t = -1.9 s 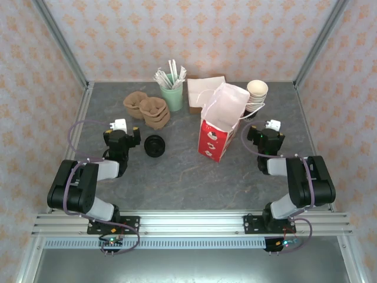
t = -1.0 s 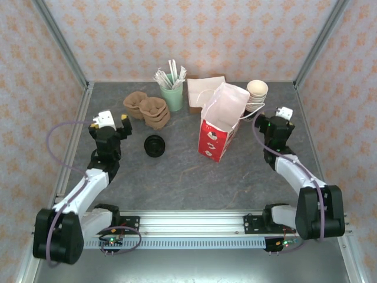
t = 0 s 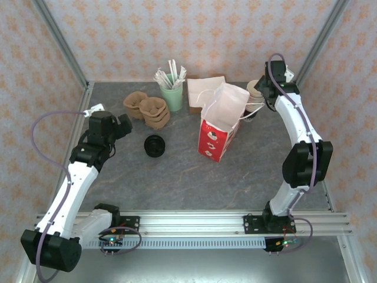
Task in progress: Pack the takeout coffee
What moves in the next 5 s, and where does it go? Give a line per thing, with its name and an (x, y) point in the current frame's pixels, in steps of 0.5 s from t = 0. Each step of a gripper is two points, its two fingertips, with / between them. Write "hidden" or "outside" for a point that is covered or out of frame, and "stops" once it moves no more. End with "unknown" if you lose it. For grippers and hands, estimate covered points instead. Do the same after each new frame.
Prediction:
green paper cup: (254, 94) (254, 94) (254, 94) (254, 94) (254, 94) (257, 88) (261, 92) (264, 116) (266, 140) (235, 158) (202, 172)
robot's left gripper: (101, 128)/(123, 119) (100, 129)/(123, 120) (97, 128)/(120, 119) (96, 129)/(119, 120) (95, 129)/(118, 120) (94, 128)/(118, 119) (93, 128)/(117, 118) (91, 127)/(114, 117) (99, 131)/(122, 121) (117, 140)/(138, 134) (121, 144)/(141, 137)
robot's right gripper: (263, 86)/(276, 95) (262, 88)/(272, 95) (263, 90)/(270, 96) (263, 91)/(268, 95) (265, 92)/(265, 92) (268, 88)/(268, 88) (275, 80)/(276, 80) (296, 88)/(297, 88) (281, 141)/(281, 141) (252, 166)/(252, 166) (215, 169)/(215, 169)

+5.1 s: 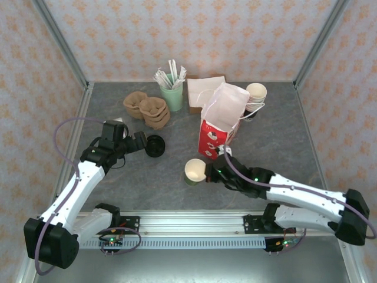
green paper cup: (194, 172) (177, 163) (179, 158) stops
black plastic cup lid: (154, 145) (154, 145) (154, 145) (154, 145) (154, 145) (154, 144) (154, 139) (155, 133) (160, 144) (166, 144) (169, 143)
robot's left gripper: (121, 144)/(141, 138) (125, 147)/(144, 141) (134, 152)/(147, 147) (137, 150)/(147, 147) (139, 149)/(148, 146) (144, 148)/(147, 147) (145, 143)/(147, 142) (144, 136)/(146, 135) (150, 146)/(152, 145) (157, 146)/(159, 146) (158, 143)/(160, 143)
robot's right gripper: (207, 167)/(207, 167) (189, 159)/(189, 159) (191, 154)/(191, 154) (189, 155)/(190, 155) (182, 150)/(191, 151) (185, 145)/(194, 145) (187, 142)/(196, 143) (179, 132)/(189, 132) (174, 140)/(185, 140) (170, 144)/(180, 143) (174, 143)/(179, 143)

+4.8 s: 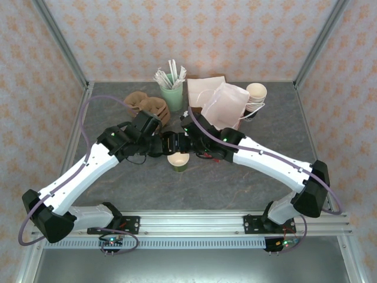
black plastic cup lid: (168, 143) (169, 142) (170, 142) (173, 140) (188, 140) (198, 143) (198, 148) (199, 153) (197, 155) (198, 156) (194, 151)
robot's left gripper: (158, 144)/(160, 144) (159, 143)/(161, 143) (159, 143)/(161, 143) (154, 137)/(167, 138) (160, 127)/(172, 138) (178, 129)/(186, 154) (185, 136)/(188, 154) (187, 145)/(188, 158) (186, 151)/(187, 161) (188, 153)/(188, 161) (188, 156)/(188, 159)
robot's right gripper: (171, 143)/(180, 142) (173, 140)/(181, 140) (177, 140)/(182, 140) (180, 138)/(181, 138) (198, 138)/(198, 138) (213, 144)/(214, 144) (211, 150)/(211, 150) (210, 152)/(210, 152) (208, 154)/(208, 154) (208, 155)/(208, 155) (206, 152)/(208, 154)

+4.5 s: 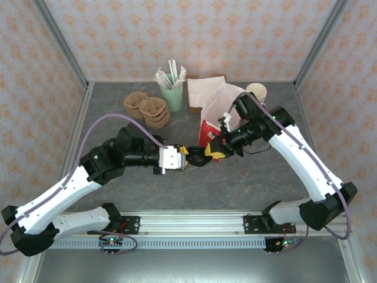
black plastic cup lid: (198, 156) (194, 151) (190, 145) (184, 142) (172, 150) (171, 155) (173, 154) (174, 153) stops
robot's left gripper: (188, 154)/(188, 161) (188, 156)/(188, 159) (188, 150)/(188, 152) (176, 144)/(177, 145) (165, 153)/(166, 153) (163, 153)/(164, 152) (166, 153)/(166, 153) (166, 153)/(167, 153) (167, 155)/(167, 154) stops
robot's right gripper: (208, 155)/(208, 155) (206, 152)/(208, 153) (212, 140)/(217, 143) (214, 143)/(219, 145) (193, 161)/(198, 162) (188, 158)/(195, 161) (185, 154)/(194, 158) (183, 152)/(194, 156) (179, 151)/(191, 156) stops

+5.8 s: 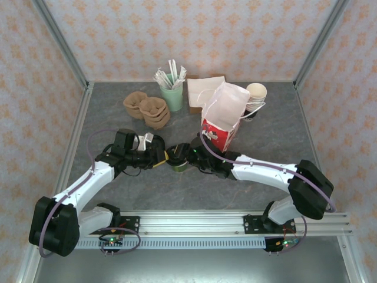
robot's right gripper: (178, 150)/(190, 156) (178, 150)/(190, 156) (177, 150)/(189, 156) (178, 152)/(191, 157) (181, 152)/(192, 156) (183, 152)/(191, 155) (184, 153)/(191, 156) stops

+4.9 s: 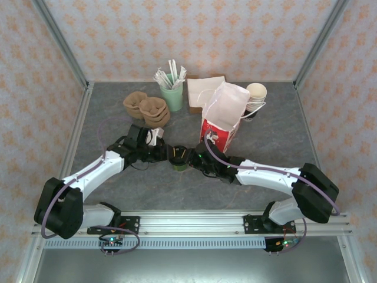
robot's left gripper: (168, 156)/(175, 154) (167, 156)/(174, 155) (166, 156)/(174, 154) (163, 149)/(172, 147) (156, 137)/(167, 135) (135, 126)/(148, 121) (129, 122)/(137, 112) (129, 114)/(133, 106) (130, 112)/(134, 104) (131, 109)/(134, 102) (132, 105)/(133, 103)
robot's right gripper: (185, 155)/(191, 157) (185, 155)/(193, 158) (184, 154)/(194, 158) (183, 151)/(193, 155) (182, 142)/(193, 145) (189, 118)/(199, 121) (181, 110)/(191, 113) stops

